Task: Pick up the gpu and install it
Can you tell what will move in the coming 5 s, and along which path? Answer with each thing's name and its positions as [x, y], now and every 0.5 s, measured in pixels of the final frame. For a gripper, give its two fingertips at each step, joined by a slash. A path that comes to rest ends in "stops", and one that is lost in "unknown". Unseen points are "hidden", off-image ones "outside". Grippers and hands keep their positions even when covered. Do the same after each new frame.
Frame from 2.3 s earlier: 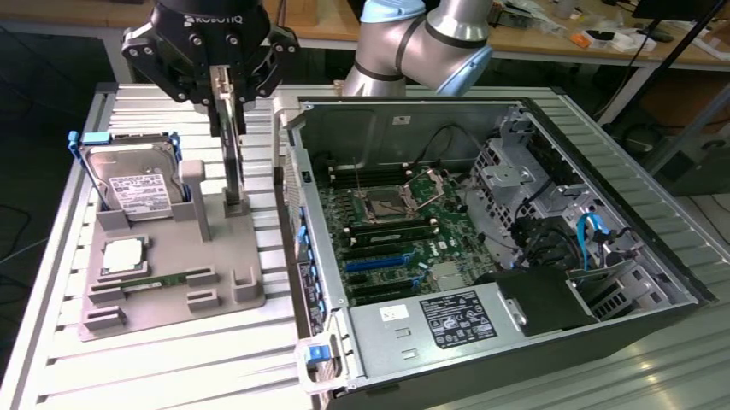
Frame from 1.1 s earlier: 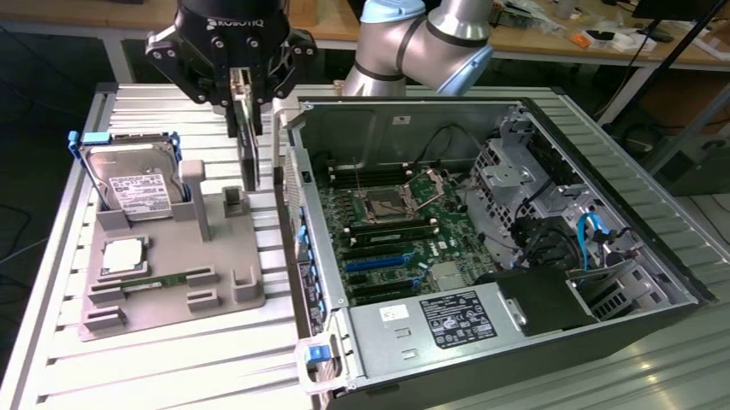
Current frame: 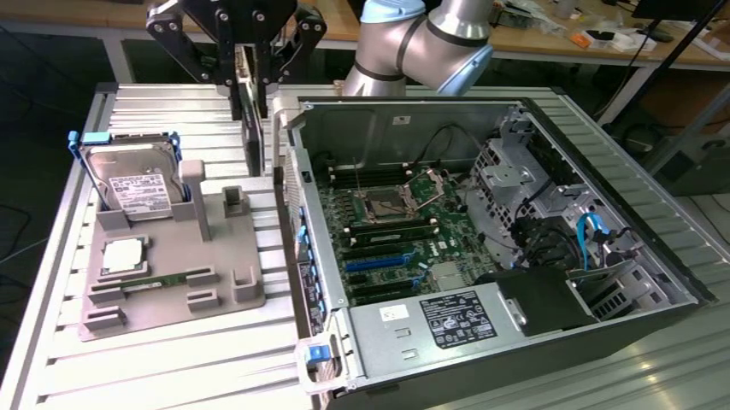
graphics card with black fan: [251, 115] [252, 115] [260, 115] [271, 115] [284, 115] [298, 116] [313, 116] [326, 116] [339, 116] [349, 115] [352, 114]
gripper: [259, 111]/[240, 112] [260, 110]/[241, 112] [268, 110]/[249, 112] [278, 110]/[260, 111] [291, 110]/[273, 111] [305, 110]/[287, 111] [319, 109]/[302, 111] [334, 109]/[317, 110] [347, 109]/[331, 110] [356, 109]/[339, 110] [361, 108]/[346, 110]

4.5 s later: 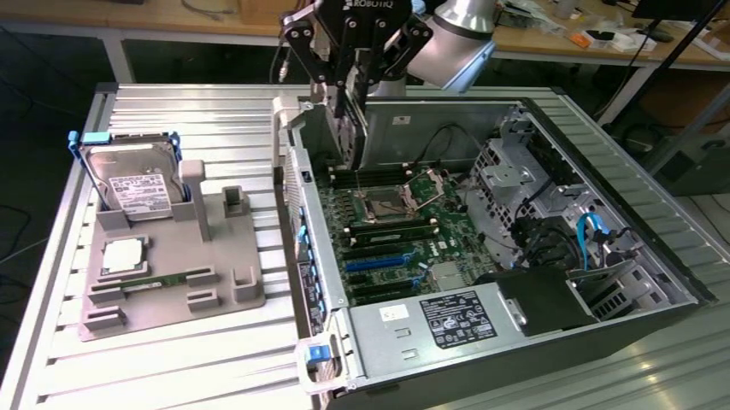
gripper: [356, 109]/[339, 110] [361, 108]/[346, 110] [363, 108]/[348, 110] [368, 107]/[354, 110] [372, 107]/[359, 111] [374, 106]/[361, 111] [374, 106]/[363, 112] stops

